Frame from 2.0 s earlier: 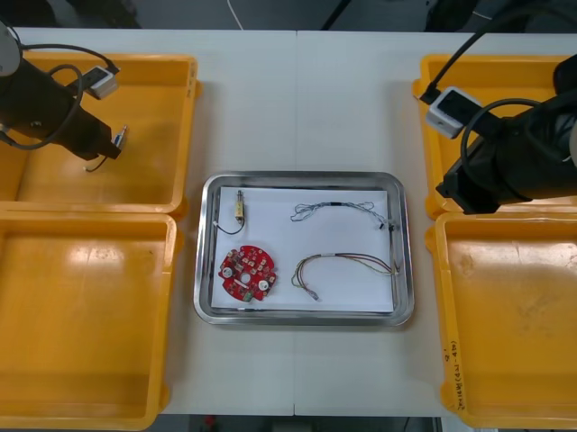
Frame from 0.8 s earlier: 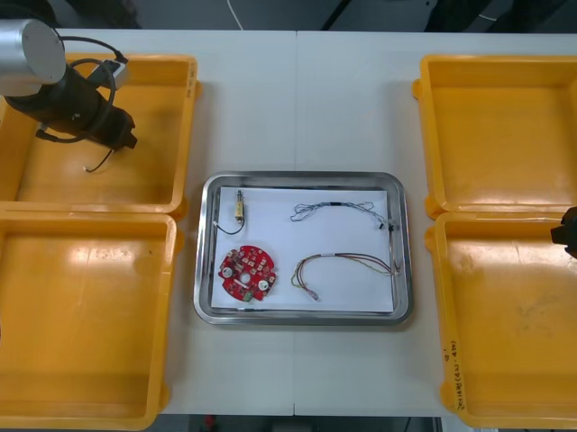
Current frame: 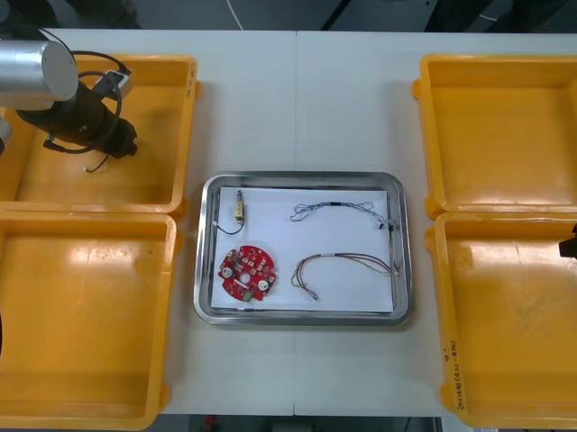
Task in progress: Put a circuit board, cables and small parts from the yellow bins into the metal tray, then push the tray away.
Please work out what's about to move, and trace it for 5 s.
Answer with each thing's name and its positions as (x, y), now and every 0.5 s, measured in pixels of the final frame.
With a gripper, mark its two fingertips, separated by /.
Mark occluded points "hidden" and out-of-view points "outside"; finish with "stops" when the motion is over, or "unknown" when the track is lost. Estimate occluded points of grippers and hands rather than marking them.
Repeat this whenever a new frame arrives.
blue audio plug with black wire: (112, 148) (112, 147) (113, 147) (124, 141) (150, 141) (208, 159) (246, 196) (259, 220) (263, 223) stops
robot's left gripper: (135, 153)/(113, 145) (128, 149)/(120, 146) (128, 154)/(121, 152) (137, 143)/(129, 140) (162, 139)/(154, 136) (219, 161)/(209, 160) (258, 196)/(249, 193) (271, 218)/(263, 215) (271, 223)/(262, 220) (280, 226)/(254, 218) (269, 213)/(241, 206)
robot's right gripper: (561, 251)/outside (558, 256)/outside (557, 257)/outside (556, 257)/outside (556, 259)/outside (557, 260)/outside stops

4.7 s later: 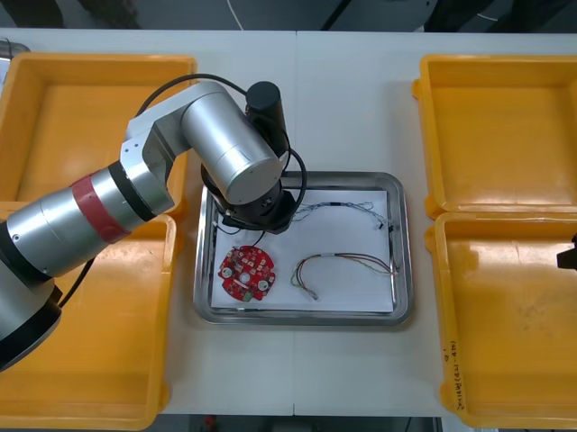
robot's left gripper: (280, 226)/(254, 218) (258, 198)/(228, 192) (213, 159)/(181, 158) (154, 160)/(122, 159) (119, 180)/(86, 180) (68, 201)/(33, 204) (44, 217)/(9, 218) (44, 223)/(8, 224) stops
robot's right gripper: (559, 263)/outside (559, 264)/outside (548, 259)/outside (483, 248)/(510, 238) (419, 257)/(440, 237) (367, 263)/(383, 235) (334, 289)/(339, 257) (319, 321)/(319, 288) (307, 334)/(307, 302) (305, 334)/(304, 303) (303, 324)/(303, 309)

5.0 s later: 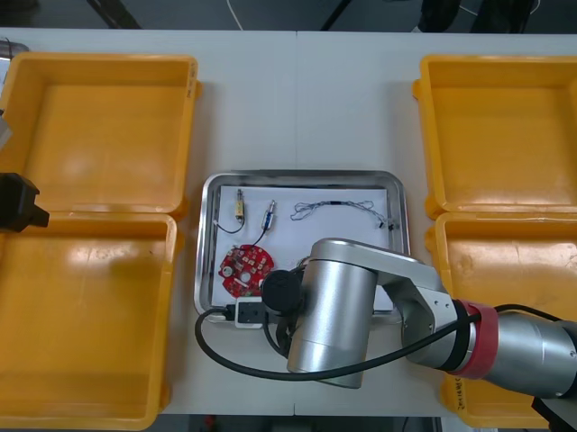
blue audio plug with black wire: (265, 222) (265, 204) (267, 183) (274, 155) (276, 132) (275, 114) (273, 99) (271, 88) (271, 77) (272, 71) (272, 68)
metal tray lined with white paper: (304, 247) (303, 226) (305, 202) (311, 172) (313, 149) (310, 130) (308, 115) (306, 104) (305, 91) (306, 86) (307, 83)
robot's right gripper: (303, 324)/(303, 309) (300, 309)/(301, 300) (307, 273)/(307, 265) (317, 233)/(317, 225) (310, 213)/(310, 206) (309, 191)/(310, 184) (308, 174)/(308, 167) (305, 161)/(305, 155) (305, 149)/(305, 143) (305, 140)/(305, 134) (305, 148)/(307, 121)

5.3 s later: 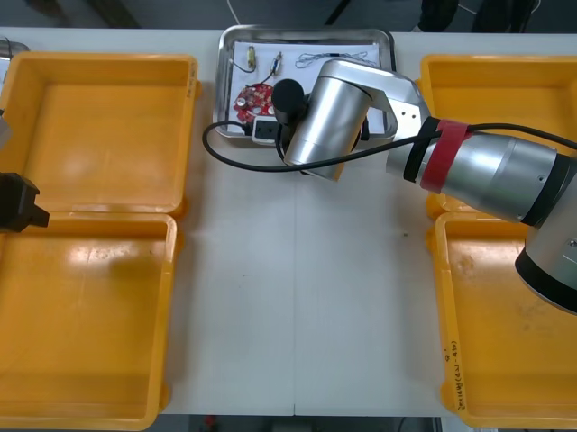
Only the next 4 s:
robot's right gripper: (309, 157)/(313, 130) (313, 170)/(322, 141) (367, 175)/(385, 147) (418, 175)/(447, 157) (492, 201)/(524, 197) (563, 227)/outside (574, 236)/outside (570, 240)/outside (568, 240)/outside

